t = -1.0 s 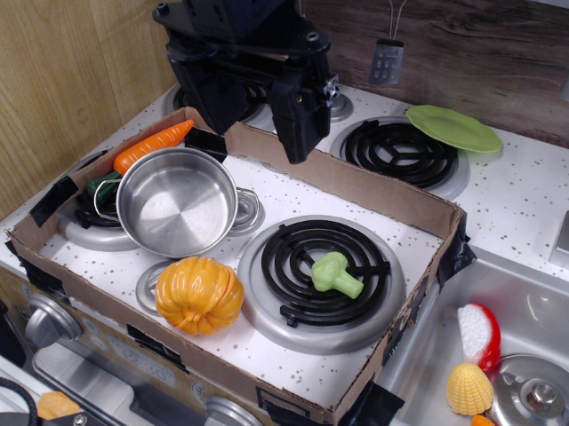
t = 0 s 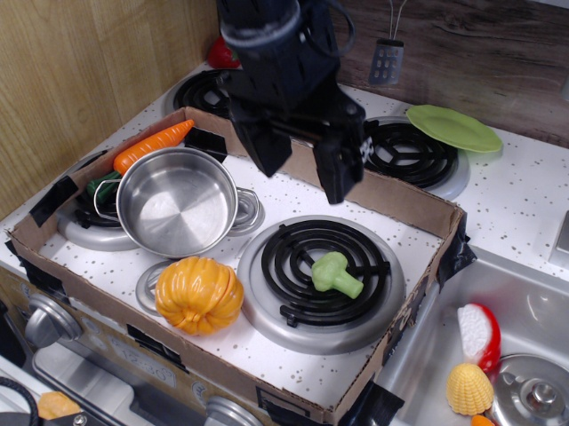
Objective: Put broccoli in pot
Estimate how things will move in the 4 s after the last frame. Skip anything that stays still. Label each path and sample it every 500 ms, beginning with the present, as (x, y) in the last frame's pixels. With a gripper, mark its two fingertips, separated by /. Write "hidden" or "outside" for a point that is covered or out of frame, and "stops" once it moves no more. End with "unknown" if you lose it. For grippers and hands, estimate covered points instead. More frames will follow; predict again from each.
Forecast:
light green toy broccoli: (335, 274) (335, 274) (335, 274) (332, 272) (330, 271) (327, 262) (315, 211) (206, 188) (156, 179)
black robot gripper: (269, 175)/(335, 202) (276, 209)/(343, 243) (289, 239)/(353, 273) (298, 258)/(363, 291) (305, 269)/(366, 300) (305, 258)/(358, 287) (293, 209)/(348, 240) (188, 185)/(238, 213) (140, 176)/(188, 203)

